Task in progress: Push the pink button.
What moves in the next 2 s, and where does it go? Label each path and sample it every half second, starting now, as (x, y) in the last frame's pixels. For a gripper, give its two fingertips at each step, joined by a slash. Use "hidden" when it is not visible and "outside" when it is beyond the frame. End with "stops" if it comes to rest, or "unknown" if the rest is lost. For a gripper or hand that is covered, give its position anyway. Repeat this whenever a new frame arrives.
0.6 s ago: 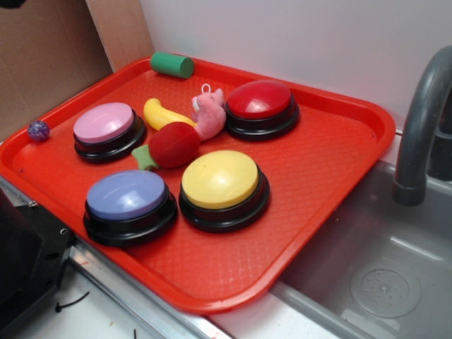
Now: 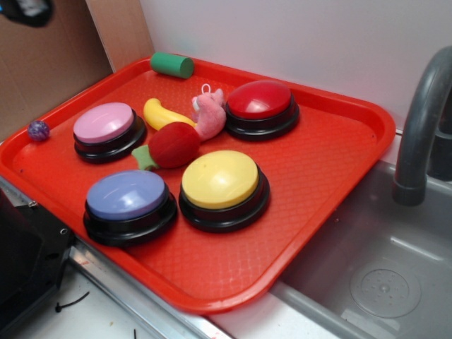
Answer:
robot's right gripper: outside/(38, 21) (59, 70)/(98, 80) (88, 107)/(120, 121) (94, 103)/(126, 119) (79, 49)/(115, 67)

